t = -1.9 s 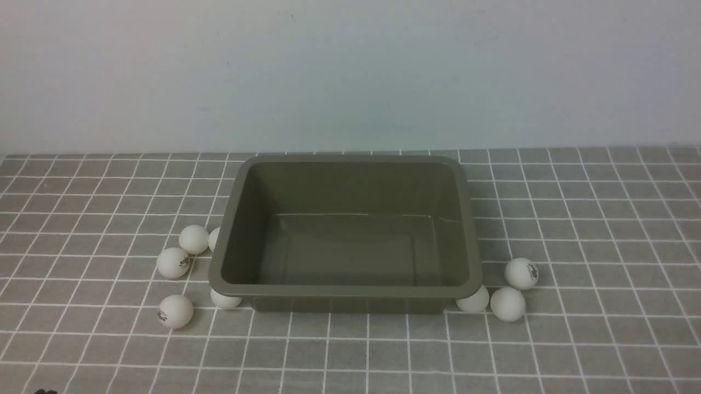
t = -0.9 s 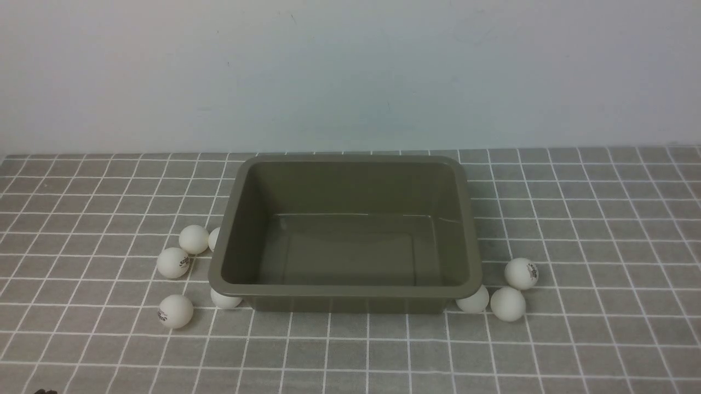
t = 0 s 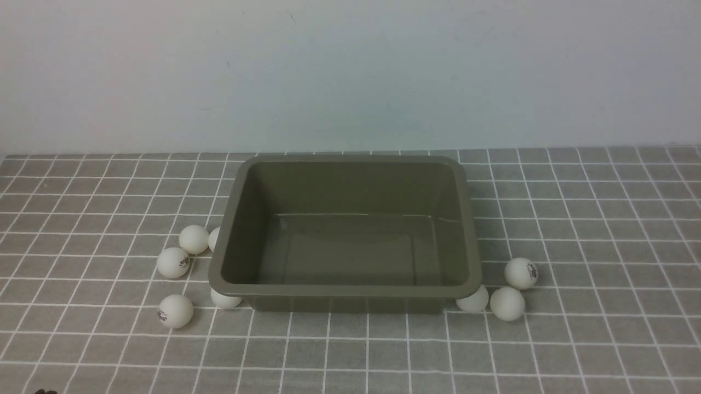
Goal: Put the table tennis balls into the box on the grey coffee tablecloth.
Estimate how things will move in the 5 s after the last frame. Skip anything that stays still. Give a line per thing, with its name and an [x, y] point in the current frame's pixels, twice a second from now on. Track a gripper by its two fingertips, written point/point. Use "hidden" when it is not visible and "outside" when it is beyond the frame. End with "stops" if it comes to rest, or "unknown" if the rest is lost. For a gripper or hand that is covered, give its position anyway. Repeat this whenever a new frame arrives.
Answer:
white table tennis ball: [521, 274] [521, 274] [521, 274] [476, 252] [431, 230] [380, 238] [326, 267] [277, 291] [264, 290] stops
white table tennis ball: [507, 304] [507, 304] [507, 304] [507, 304] [507, 304] [507, 304] [507, 304] [508, 305] hidden [392, 258] [357, 255]
white table tennis ball: [472, 298] [472, 298] [472, 298] [472, 298] [472, 298] [472, 298] [472, 298] [470, 297] [468, 288] [468, 280] [467, 279]
robot's right gripper: outside [632, 252]/[633, 252] [534, 237]/[573, 237] [513, 276]/[544, 276] [451, 177]/[481, 173] [458, 210]/[500, 190] [570, 267]/[583, 267] [498, 298]/[543, 299] [500, 244]/[530, 244] [415, 208]/[459, 198] [548, 226]/[554, 226]

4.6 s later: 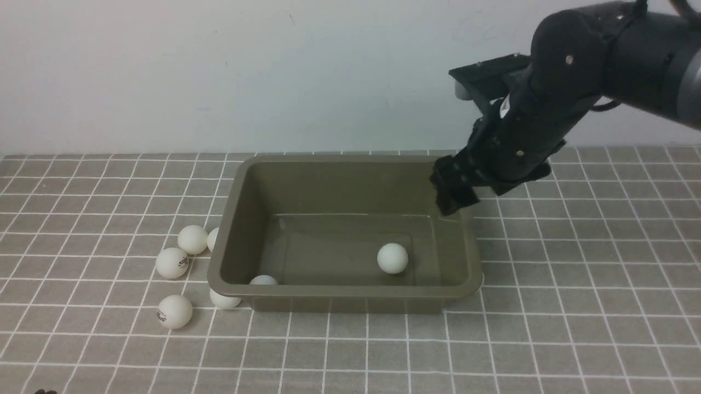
olive green plastic box: [346, 232] [339, 232] [332, 233] [327, 233] [323, 232] [325, 232] [335, 233] [350, 234] [365, 235] stops
white table tennis ball: [263, 290] [259, 289] [256, 288] [261, 288] [273, 287] [289, 285] [304, 283] [317, 285] [330, 286] stops
white table tennis ball: [392, 258] [349, 254] [305, 250] [283, 252] [274, 257] [285, 257] [315, 258] [355, 265] [395, 272] [403, 264] [404, 253]
white table tennis ball: [468, 278] [467, 279] [467, 281] [456, 262] [439, 230] [421, 235] [415, 253] [427, 253] [440, 253] stops
white table tennis ball: [227, 293] [220, 293] [213, 293] [202, 290] [188, 285] stops
robot's left gripper: outside outside outside outside outside outside outside [45, 390]/[45, 390] outside [78, 341]/[78, 341] [121, 330]/[123, 330]
robot's right gripper: [444, 205]/[489, 189] [523, 254]/[528, 254] [465, 259]/[503, 265] [467, 281]/[492, 282] [459, 210]/[487, 210] [374, 223]/[413, 218] [439, 227]/[442, 226] [481, 186]/[482, 186] [629, 136]/[630, 136] outside outside

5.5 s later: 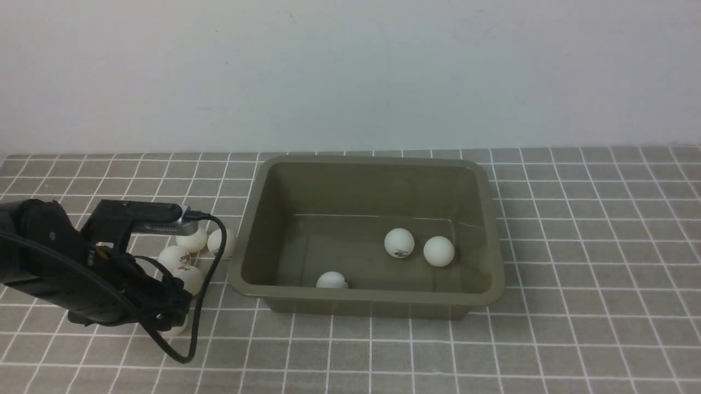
white table tennis ball: [332, 287] [332, 287] [332, 287] [354, 288] [398, 290] [425, 294] [451, 298] stops
white table tennis ball: [171, 320] hidden hidden [300, 256] [292, 257] [295, 257] [297, 257] [297, 256] [297, 253] [299, 246] [297, 257]
white table tennis ball: [187, 280] [188, 281] [187, 281] [187, 281] [187, 282] [185, 283] [184, 285] [260, 286] [332, 288] [389, 292] [406, 293]
robot's left gripper: [133, 310]/[180, 314] [145, 319]/[172, 323] [254, 233]/[281, 242] [249, 229]/[285, 241] [137, 233]/[139, 233] [166, 268]/[204, 269] [173, 287]/[201, 287] [203, 230]/[231, 231] [263, 209]/[312, 222] [129, 213]/[130, 213] [148, 241]/[185, 244]

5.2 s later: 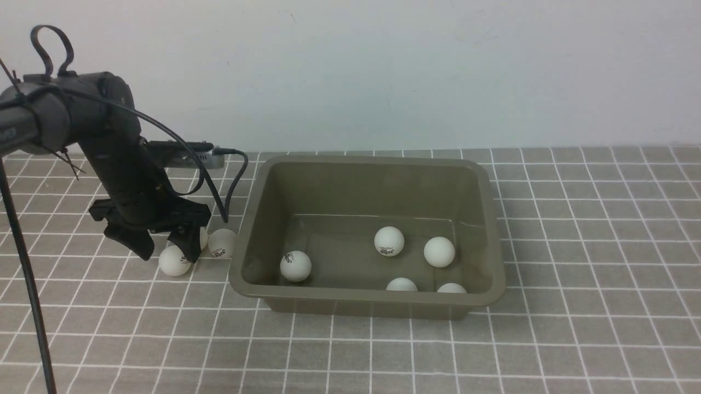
white table tennis ball: [389, 241] [389, 241] [389, 241] [389, 241] [389, 241] [389, 241] [389, 241] [389, 241] [389, 241] [392, 241] [405, 244]
white table tennis ball: [296, 266] [296, 279] [306, 292] [329, 290] [334, 289] [340, 288] stops
white table tennis ball: [175, 260] [150, 227] [333, 234] [378, 275] [375, 274] [373, 273] stops
white table tennis ball: [192, 238] [192, 238] [192, 238] [192, 238] [192, 238] [192, 238] [212, 228] [264, 204] [315, 180] [357, 244] [366, 246]
white table tennis ball: [222, 244] [222, 244] [222, 244] [222, 244] [222, 244] [222, 244] [226, 245] [234, 246] [243, 248] stops
robot's left gripper: [153, 253]/[191, 257] [142, 233]/[170, 236] [317, 208]/[353, 220] [193, 149]/[194, 149] [170, 195]/[197, 197] [158, 227]/[198, 230] [163, 242]/[202, 245] [170, 230]/[195, 233] [299, 169]/[322, 171] [235, 148]/[241, 148] [202, 220]/[202, 220]

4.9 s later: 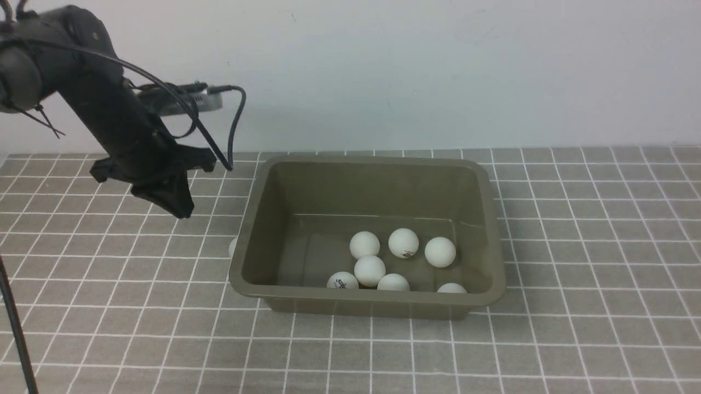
olive green plastic box: [368, 235] [375, 236] [393, 237] stops
white table tennis ball: [451, 298] [455, 298] [466, 299] stops
white table tennis ball: [403, 243] [413, 247] [420, 252] [429, 256] stops
white table tennis ball: [439, 252] [445, 252] [459, 253] stops
white table tennis ball: [392, 289] [398, 289] [411, 291] [419, 291] stops
white table tennis ball: [369, 270] [373, 271] [383, 272] [388, 274] stops
white table tennis ball: [365, 246] [374, 247] [388, 248] [394, 249] stops
white table tennis ball: [244, 248] [244, 249] [244, 249] [235, 223] [268, 190] [345, 216] [362, 256] [366, 265] stops
robot's left gripper: [185, 211]/[185, 211] [236, 239]/[259, 242] [222, 227]/[259, 233] [221, 252]/[245, 256] [271, 157]/[297, 161] [328, 192]/[365, 203] [290, 25]/[290, 25] [112, 64]/[112, 64] [26, 330]/[26, 330] outside outside

